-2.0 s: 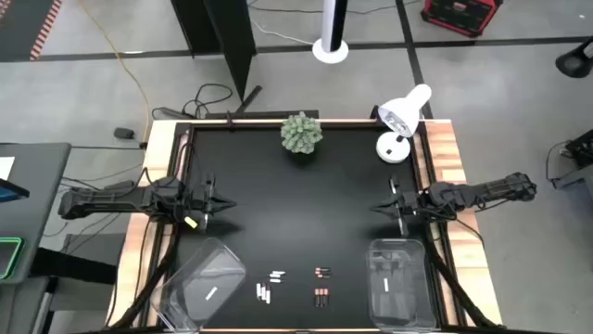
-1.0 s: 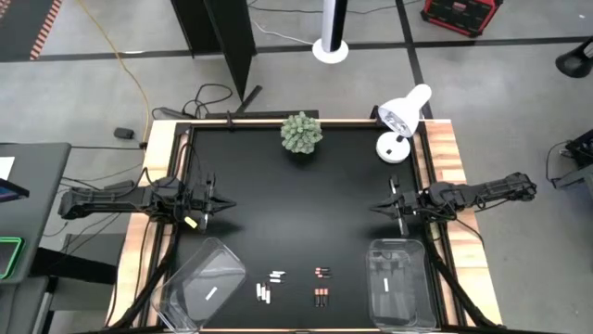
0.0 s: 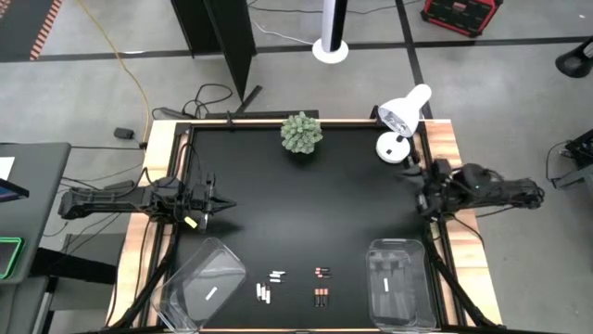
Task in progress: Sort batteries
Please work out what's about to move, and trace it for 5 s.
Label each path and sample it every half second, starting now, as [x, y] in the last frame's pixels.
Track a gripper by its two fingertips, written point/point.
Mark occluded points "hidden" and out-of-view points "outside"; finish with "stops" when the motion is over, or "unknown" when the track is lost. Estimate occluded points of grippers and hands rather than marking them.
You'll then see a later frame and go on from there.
right gripper: [397, 173]/[397, 176] [345, 204]/[345, 207] [313, 239]/[314, 242] [309, 259]/[311, 263] [314, 267]/[316, 272] [319, 272]/[320, 280] stops

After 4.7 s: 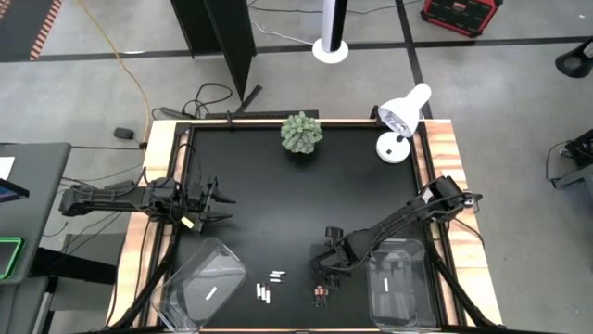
black and copper battery: hidden hidden hidden hidden hidden hidden hidden hidden [369, 265] [358, 276] [368, 266]
right gripper: [322, 273]/[322, 281] [322, 273]/[322, 280] [322, 273]/[322, 279] [322, 273]/[322, 278] [323, 265]/[324, 270] [325, 255]/[326, 260] [345, 247]/[345, 251] [378, 251]/[377, 255] [373, 261]/[372, 266] [358, 274]/[359, 279] [369, 263]/[369, 268]

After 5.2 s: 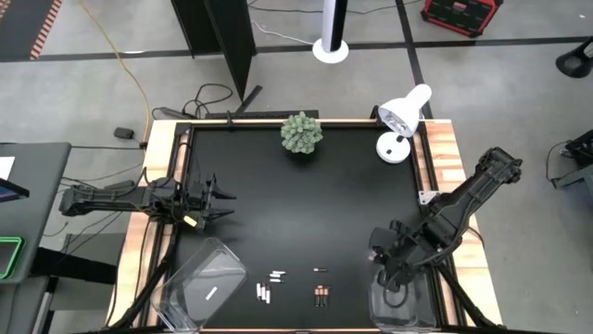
right gripper: [376, 256]/[375, 262] [377, 256]/[376, 262] [377, 256]/[376, 262] [377, 256]/[376, 262] [378, 254]/[376, 263] [370, 252]/[366, 263] [339, 254]/[335, 266] [322, 260]/[320, 273] [314, 265]/[313, 278] stops

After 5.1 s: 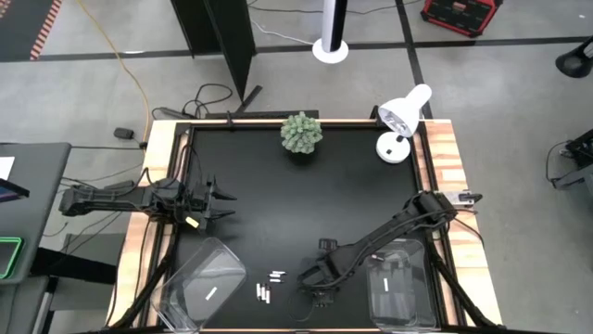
right gripper: [317, 268]/[316, 277] [310, 270]/[310, 276] [290, 275]/[291, 280] [283, 276]/[284, 281] [298, 278]/[298, 282] [324, 290]/[322, 294] [342, 297]/[340, 300] [352, 286]/[350, 290] [359, 270]/[358, 273] [367, 253]/[366, 257] [372, 253]/[371, 257]

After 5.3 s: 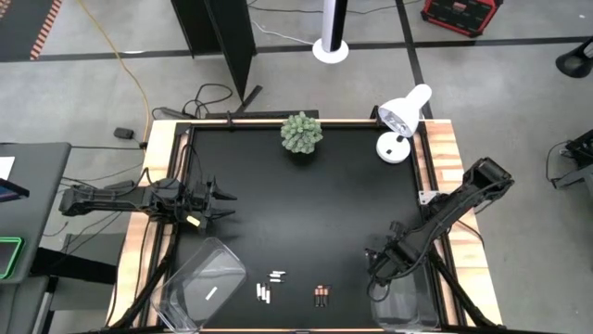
right gripper: [374, 253]/[373, 257] [375, 249]/[372, 259] [343, 252]/[339, 263] [328, 274]/[325, 284] [322, 283]/[319, 293] stops

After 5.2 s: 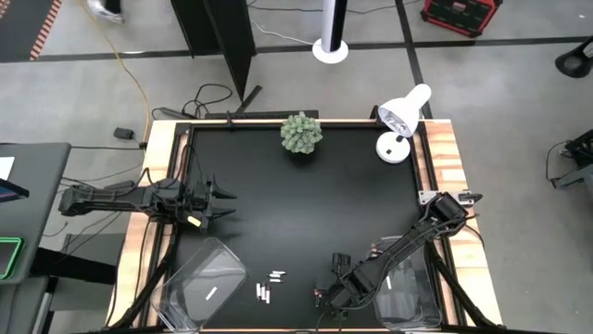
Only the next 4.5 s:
black and copper battery: hidden hidden hidden hidden hidden [351, 247] [350, 257] [353, 256] [359, 244] [375, 249]
right gripper: [325, 285]/[323, 293] [324, 287]/[323, 292] [322, 287]/[321, 292] [313, 284]/[313, 290] [311, 269]/[311, 274] [341, 249]/[341, 254] [353, 255]/[352, 261] [356, 254]/[356, 260] [362, 242]/[361, 247] [379, 247]/[377, 252]

